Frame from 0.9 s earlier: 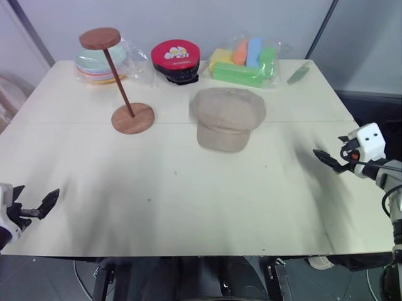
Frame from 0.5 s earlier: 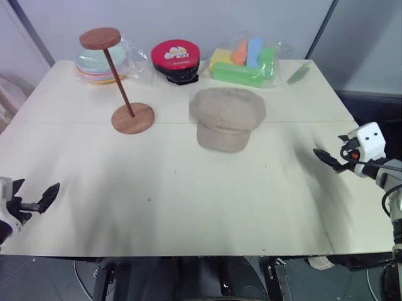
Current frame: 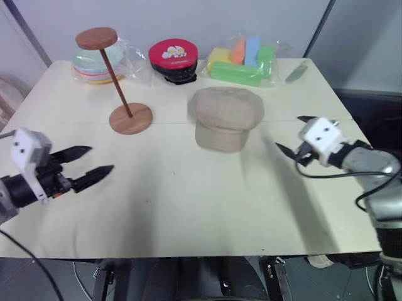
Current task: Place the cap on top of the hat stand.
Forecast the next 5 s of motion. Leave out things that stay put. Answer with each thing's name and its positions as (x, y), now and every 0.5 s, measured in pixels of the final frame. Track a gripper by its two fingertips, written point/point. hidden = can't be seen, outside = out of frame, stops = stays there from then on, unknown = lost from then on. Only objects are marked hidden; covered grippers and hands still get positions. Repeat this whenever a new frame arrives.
beige cap: (228, 117) (228, 117) (226, 83) (224, 48) hidden hidden (87, 64) (93, 66) (95, 64) stops
left gripper: (92, 147)/(114, 166) (135, 145)/(148, 170) (116, 132)/(135, 152) (97, 119)/(121, 135) (35, 107)/(65, 111) (37, 103)/(54, 106) (39, 99)/(43, 100) (68, 93)/(94, 120) (101, 91)/(119, 115) (108, 93)/(115, 110) (99, 95)/(101, 107)
right gripper: (275, 142)/(296, 117) (226, 157)/(236, 134) (213, 115)/(227, 97) (200, 74)/(219, 60) outside outside (99, 87)/(93, 54) (177, 110)/(187, 80) (208, 95)/(219, 75) (215, 84)/(226, 66) (218, 82)/(229, 63)

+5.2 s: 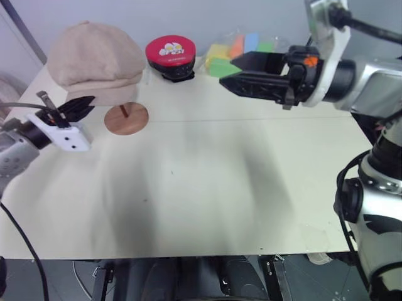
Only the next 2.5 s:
left gripper: (95, 97)/(95, 106) (85, 95)/(87, 107) (75, 95)/(81, 110) (58, 93)/(77, 124) (15, 125)/(46, 144) (18, 142)/(19, 145)
right gripper: (219, 81)/(230, 61) (219, 85)/(231, 67) (221, 89)/(234, 71) (227, 91)/(240, 73) (241, 94)/(252, 78) (248, 92)/(256, 75)

